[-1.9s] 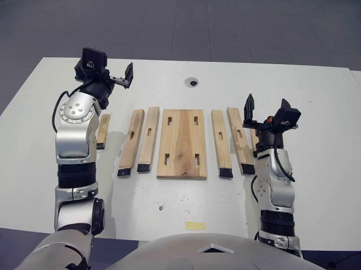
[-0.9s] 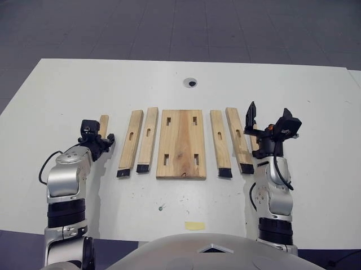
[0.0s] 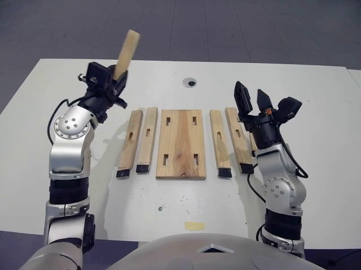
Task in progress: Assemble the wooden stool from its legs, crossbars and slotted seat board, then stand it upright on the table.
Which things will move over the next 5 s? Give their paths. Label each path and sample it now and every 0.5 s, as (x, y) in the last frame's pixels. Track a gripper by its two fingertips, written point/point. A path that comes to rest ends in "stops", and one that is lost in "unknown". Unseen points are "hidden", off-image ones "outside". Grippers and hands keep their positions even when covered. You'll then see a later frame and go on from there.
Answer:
short wooden crossbar: (125, 59) (190, 91) (199, 98) (201, 101) (246, 122) (243, 123) (241, 119) (240, 121) (238, 123) stops
left gripper: (115, 66)/(126, 71) (178, 93)/(186, 103) (187, 101)/(193, 112) (190, 102)/(196, 114) (118, 56)/(138, 53) (121, 74)/(147, 69) (127, 75)/(153, 72) (129, 78)/(156, 76) (131, 81)/(158, 80) (133, 82)/(160, 82) (133, 84)/(160, 85)
right gripper: (237, 82)/(259, 89) (210, 66)/(216, 72) (202, 67)/(210, 74) (205, 73)/(212, 79) (256, 100)/(262, 105) (251, 101)/(258, 106) (248, 97)/(255, 101) (246, 99)/(253, 103) (244, 101)/(251, 105) (238, 101)/(245, 103) (236, 100)/(243, 101)

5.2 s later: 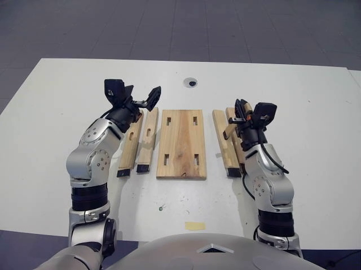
left gripper: (133, 86)/(160, 87) (133, 86)/(160, 87) (133, 86)/(161, 88) (133, 86)/(160, 87) (134, 87)/(161, 89) (134, 88)/(161, 90) (135, 90)/(162, 92) (136, 90)/(163, 92) (137, 90)/(164, 93) stops
right gripper: (237, 100)/(244, 101) (242, 96)/(250, 97) (243, 94)/(250, 95) (241, 99)/(249, 100) (242, 101)/(249, 102) (240, 100)/(247, 102) (239, 100)/(246, 101) (243, 99)/(250, 102) (243, 98)/(250, 100) (236, 97)/(243, 98) (237, 96)/(244, 97)

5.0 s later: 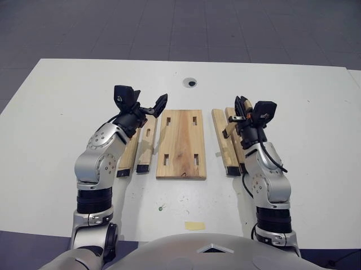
left gripper: (140, 91)/(167, 94) (140, 92)/(167, 95) (140, 92)/(167, 95) (140, 92)/(166, 96) (139, 93)/(166, 96) (138, 94)/(165, 98) (137, 95)/(164, 100) stops
right gripper: (237, 96)/(244, 97) (241, 94)/(248, 96) (239, 95)/(246, 97) (237, 97)/(244, 98) (236, 98)/(243, 99) (236, 99)/(242, 100) (236, 100)/(242, 101) (236, 100)/(243, 101) (238, 98)/(244, 99) (236, 94)/(249, 95) (232, 87)/(257, 87)

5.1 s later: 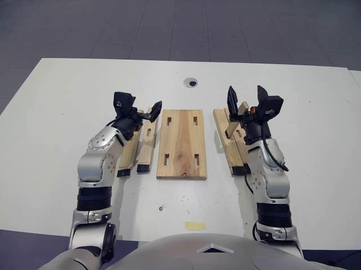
short wooden crossbar: (236, 120) (235, 120) (233, 120) (236, 120) (233, 120) (228, 121) (217, 126) (207, 131) (198, 135) stops
slotted wooden stool leg: (228, 142) (228, 142) (228, 142) (229, 142) (228, 142) (227, 142) (225, 142) (223, 142) stops
left gripper: (135, 97)/(161, 101) (135, 96)/(161, 100) (134, 96)/(160, 100) (134, 96)/(160, 100) (135, 97)/(161, 100) (134, 98)/(161, 101) (135, 99)/(161, 102) (136, 100)/(162, 103) (136, 101)/(162, 104) (136, 104)/(162, 107) (137, 107)/(162, 111)
right gripper: (231, 86)/(259, 86) (246, 47)/(284, 47) (261, 8)/(309, 8) (225, 51)/(257, 53) (223, 50)/(255, 52) (213, 73)/(243, 69) (210, 76)/(240, 72) (207, 79)/(236, 74) (205, 86)/(232, 81) (208, 109)/(231, 105) (211, 132)/(229, 129)

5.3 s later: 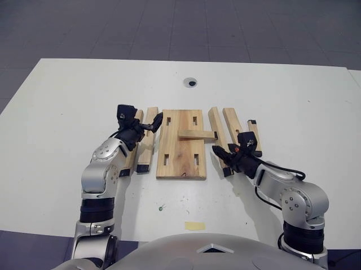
short wooden crossbar: (198, 135) (194, 136) (203, 109) (211, 69) (198, 84) (185, 99) (171, 98) (158, 70) (160, 67) (173, 86) (183, 95)
slotted wooden stool leg: (221, 141) (218, 143) (224, 117) (228, 80) (210, 86) (192, 93) (169, 89) (140, 69) (137, 68) (150, 85) (159, 89)
left gripper: (137, 109)/(162, 113) (137, 109)/(162, 112) (127, 95)/(150, 94) (122, 72)/(139, 66) (140, 65)/(154, 60) (158, 58)/(168, 54) (155, 49)/(163, 45) (121, 38)/(129, 32) (117, 41)/(125, 35) (135, 59)/(143, 54) (148, 64)/(156, 60)
right gripper: (213, 146)/(228, 144) (216, 145)/(222, 144) (227, 122)/(232, 123) (235, 89)/(240, 94) (222, 99)/(226, 101) (208, 109)/(213, 108) (197, 121)/(204, 115) (189, 135)/(200, 122) (190, 133)/(205, 114) (203, 108)/(222, 93) (226, 75)/(252, 69)

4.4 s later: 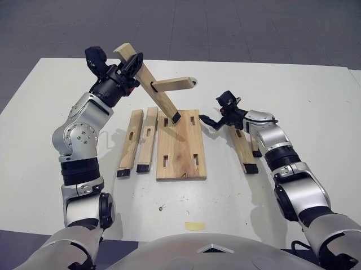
short wooden crossbar: (173, 85) (176, 92) (211, 107) (196, 71) (192, 69) (183, 74) (174, 78) (167, 81) (163, 90) (166, 99) (180, 113)
slotted wooden stool leg: (150, 84) (152, 88) (186, 94) (168, 66) (164, 64) (155, 69) (147, 73) (140, 77) (139, 91) (142, 98) (154, 101)
slotted wooden seat board: (180, 145) (180, 145) (197, 153) (201, 156) (203, 147) (200, 139) (198, 130) (193, 125) stops
left gripper: (134, 58)/(142, 53) (140, 62)/(148, 58) (180, 70)/(188, 66) (156, 35)/(164, 30) (152, 34)/(160, 29) (143, 40)/(150, 35) (133, 45)/(141, 40) (125, 50)/(133, 45) (122, 65)/(129, 61) (127, 73)/(135, 69) (147, 81)/(155, 78)
right gripper: (199, 116)/(217, 99) (218, 79)/(244, 70) (255, 61)/(285, 64) (209, 120)/(230, 106) (200, 151)/(210, 128) (206, 149)/(222, 129) (212, 147)/(234, 130) (210, 141)/(235, 126) (208, 134)/(234, 121) (211, 131)/(237, 119) (211, 129)/(238, 118)

